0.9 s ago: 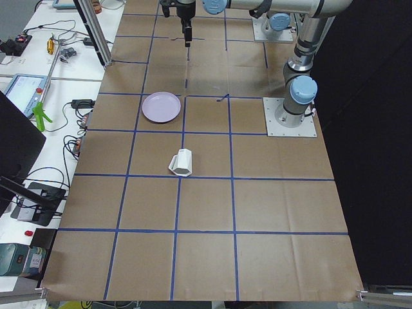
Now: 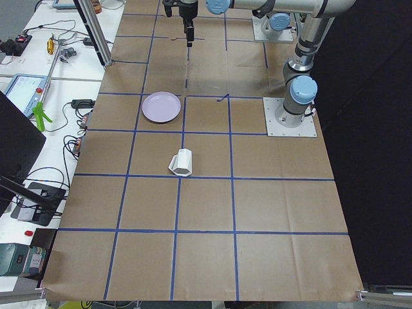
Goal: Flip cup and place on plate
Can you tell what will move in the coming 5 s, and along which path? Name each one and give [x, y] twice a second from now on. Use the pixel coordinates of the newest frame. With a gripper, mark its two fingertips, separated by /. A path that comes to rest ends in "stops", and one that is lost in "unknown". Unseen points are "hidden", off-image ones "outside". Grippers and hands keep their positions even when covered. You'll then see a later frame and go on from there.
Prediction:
white faceted cup: [182, 163] [182, 163] [182, 163] [182, 163] [182, 163] [182, 163] [182, 163] [182, 163] [181, 158] [180, 151] hidden
black robot gripper: [189, 46]/[190, 41] [180, 79]/[181, 72] [174, 118]/[175, 110] [174, 180]/[176, 170] [177, 180]/[179, 177] [180, 168]/[182, 176] [182, 160]/[183, 172] [183, 156]/[183, 167] [182, 151]/[183, 161] [180, 144]/[181, 155] [174, 126]/[175, 136]

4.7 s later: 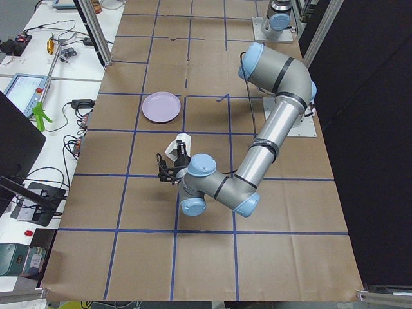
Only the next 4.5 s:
white faceted cup: [180, 147] hidden hidden hidden [155, 82] [159, 97] [160, 102] stops
black robot gripper: [180, 141]/[181, 152] [169, 113]/[170, 121] [160, 90]/[162, 95] [156, 82]/[159, 81] [154, 77]/[157, 72] [159, 93]/[161, 87] [161, 95]/[163, 88] [163, 92]/[165, 85] [171, 77]/[172, 70] [183, 54]/[183, 48]

